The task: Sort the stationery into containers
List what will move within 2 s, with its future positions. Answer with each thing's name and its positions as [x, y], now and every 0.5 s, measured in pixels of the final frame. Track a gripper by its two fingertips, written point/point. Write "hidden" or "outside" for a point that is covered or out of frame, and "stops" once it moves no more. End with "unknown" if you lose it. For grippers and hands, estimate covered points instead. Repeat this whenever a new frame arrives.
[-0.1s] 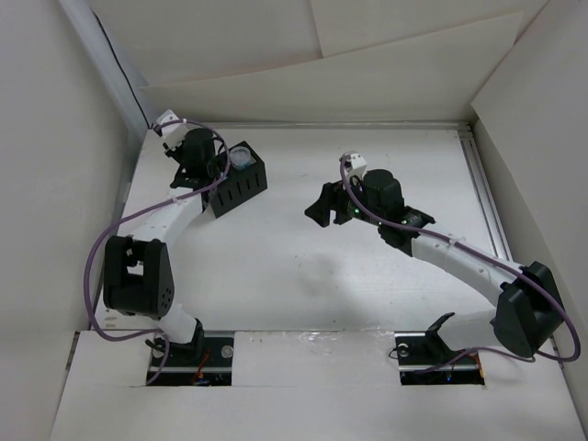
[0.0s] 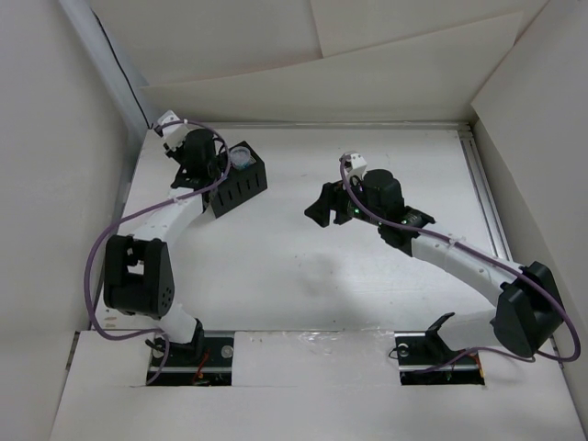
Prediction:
robot's left gripper: [184, 149]/[189, 145] [194, 158]/[198, 154] [180, 157]/[207, 133] [183, 185]/[210, 164] [184, 195]/[208, 178]
robot's right gripper: [305, 211]/[322, 203] [305, 211]/[322, 203] [305, 211]/[323, 203] [307, 208]/[330, 200] [314, 205]/[341, 198]

